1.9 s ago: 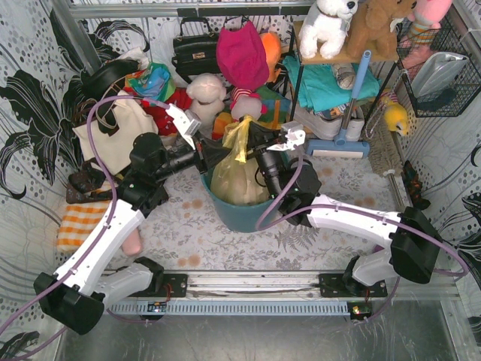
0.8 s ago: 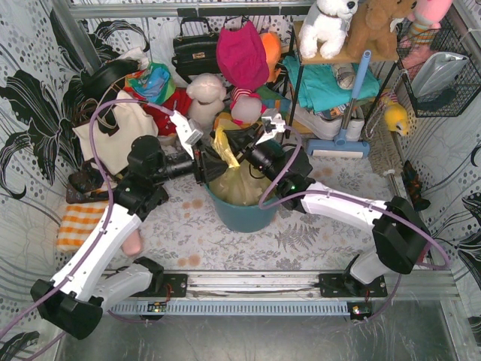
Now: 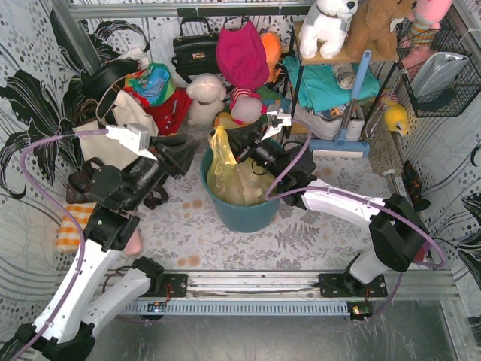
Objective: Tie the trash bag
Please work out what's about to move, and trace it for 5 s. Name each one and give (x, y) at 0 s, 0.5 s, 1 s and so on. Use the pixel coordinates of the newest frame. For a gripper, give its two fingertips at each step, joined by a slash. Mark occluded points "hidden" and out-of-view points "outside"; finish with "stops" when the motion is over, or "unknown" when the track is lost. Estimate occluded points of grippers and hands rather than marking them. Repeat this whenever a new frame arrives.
robot's left gripper: (190, 135)/(202, 142) (207, 118)/(217, 120) (222, 123)/(232, 127) (237, 133)/(248, 142) (200, 128)/(214, 132) (212, 142)/(225, 144) (233, 153)/(241, 157) (205, 151)/(216, 155) (203, 141)/(218, 148) (199, 136)/(223, 153) (205, 132)/(224, 146)
robot's right gripper: (213, 130)/(213, 130) (213, 130)/(213, 130) (213, 132)/(213, 132) (216, 133)/(216, 133) (222, 127)/(222, 127) stops

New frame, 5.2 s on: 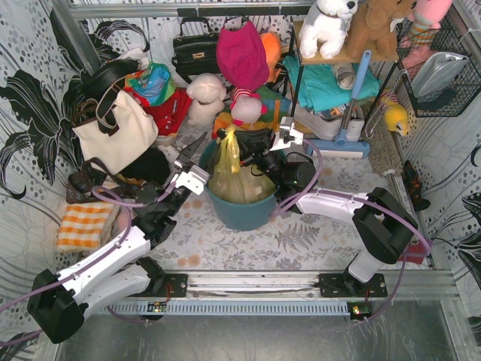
robot's left gripper: (208, 133)/(222, 143) (213, 132)/(222, 139) (218, 134)/(226, 141) (217, 132)/(224, 138) (221, 134)/(224, 137) (221, 133)/(221, 133) (219, 131)/(219, 131) stops
robot's right gripper: (219, 129)/(219, 129) (219, 130)/(219, 130) (219, 130)/(219, 130) (217, 131)/(217, 131) (217, 131)/(217, 131) (218, 131)/(218, 131) (222, 138)/(224, 135) (228, 145)/(231, 139) (240, 137)/(246, 132) (220, 136)/(228, 128) (218, 130)/(227, 120)

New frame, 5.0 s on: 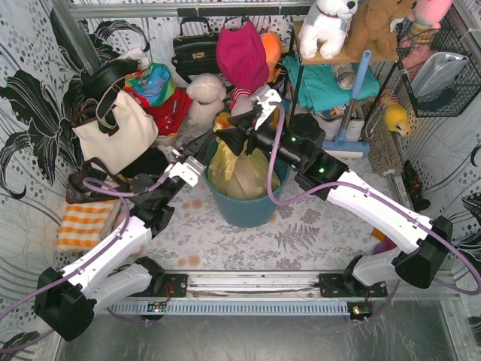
robot's left gripper: (219, 128)/(219, 128) (219, 128)/(219, 128) (208, 115)/(230, 135) (219, 112)/(230, 122) (223, 105)/(226, 108) (202, 104)/(217, 111) (215, 115)/(226, 121) (223, 114)/(229, 118) (224, 113)/(230, 117) (228, 115)/(228, 115) (228, 114)/(228, 114)
robot's right gripper: (218, 130)/(227, 120) (221, 134)/(225, 128) (222, 129)/(222, 129) (221, 127)/(221, 127) (222, 124)/(222, 124) (223, 127)/(223, 127) (223, 127)/(223, 127) (223, 127)/(223, 127) (223, 128)/(223, 128) (223, 129)/(223, 128) (233, 137)/(242, 131)

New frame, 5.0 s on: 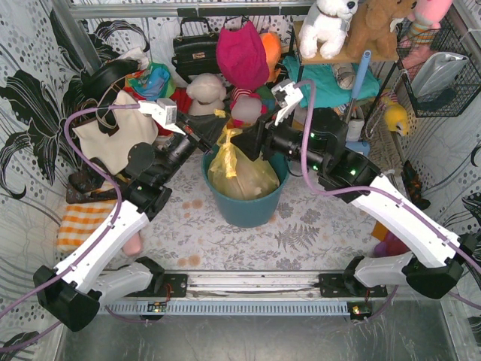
robot's left gripper: (228, 114)/(228, 114) (228, 113)/(228, 113) (228, 113)/(228, 113) (226, 109)/(226, 109) (233, 86)/(233, 86) (230, 113)/(230, 113) (240, 110)/(240, 110) (250, 127)/(250, 127) (253, 132)/(253, 132) (253, 132)/(253, 132) (249, 105)/(249, 105)
robot's right gripper: (233, 138)/(242, 131) (230, 163)/(238, 161) (224, 166)/(229, 165) (235, 167)/(235, 167) (244, 153)/(244, 153) (260, 195)/(260, 195) (264, 168)/(278, 156) (250, 172)/(259, 146) (237, 164)/(241, 151) (229, 156)/(229, 154) (231, 139)/(231, 139)

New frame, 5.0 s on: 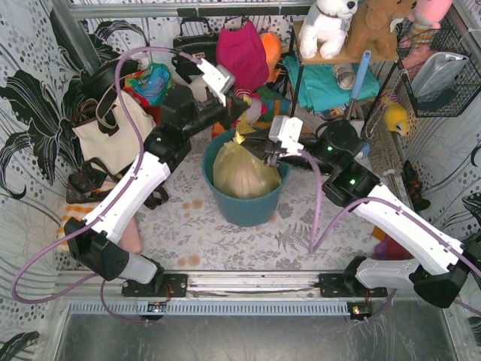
robot's left gripper: (249, 101)/(249, 101) (243, 112)/(243, 112) (240, 99)/(240, 99) (244, 94)/(244, 94) (237, 111)/(237, 111) (236, 76)/(236, 76) (239, 96)/(239, 96) (244, 108)/(244, 108) (245, 109)/(245, 109) (247, 103)/(247, 103) (248, 104)/(248, 104)
robot's right gripper: (232, 138)/(232, 138) (240, 187)/(240, 187) (248, 186)/(248, 186) (249, 186)/(249, 186) (251, 200)/(251, 200) (250, 185)/(250, 185) (251, 192)/(251, 192) (253, 182)/(256, 166) (252, 172)/(250, 156) (245, 173)/(241, 159) (235, 171)/(233, 165)

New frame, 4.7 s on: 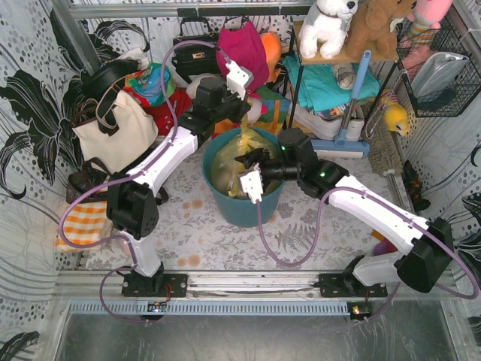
yellow trash bag: (244, 164) (244, 164) (246, 166) (248, 170) (248, 173) (247, 173) (247, 173) (245, 173) (245, 172) (245, 168) (246, 168)
robot's left gripper: (248, 104)/(248, 104) (248, 106)/(248, 106) (246, 111)/(246, 111) (239, 100)/(239, 100) (248, 147)/(248, 147) (239, 100)/(239, 100) (242, 121)/(242, 121) (242, 121)/(242, 121) (243, 121)/(243, 121) (234, 94)/(234, 94) (238, 111)/(238, 111)
robot's right gripper: (238, 172)/(236, 160) (231, 165)/(231, 165) (244, 140)/(244, 140) (255, 125)/(255, 125) (262, 147)/(262, 147) (258, 108)/(258, 108) (253, 139)/(265, 135) (260, 177)/(274, 173) (258, 187)/(261, 186) (255, 169)/(255, 169) (265, 186)/(265, 186)

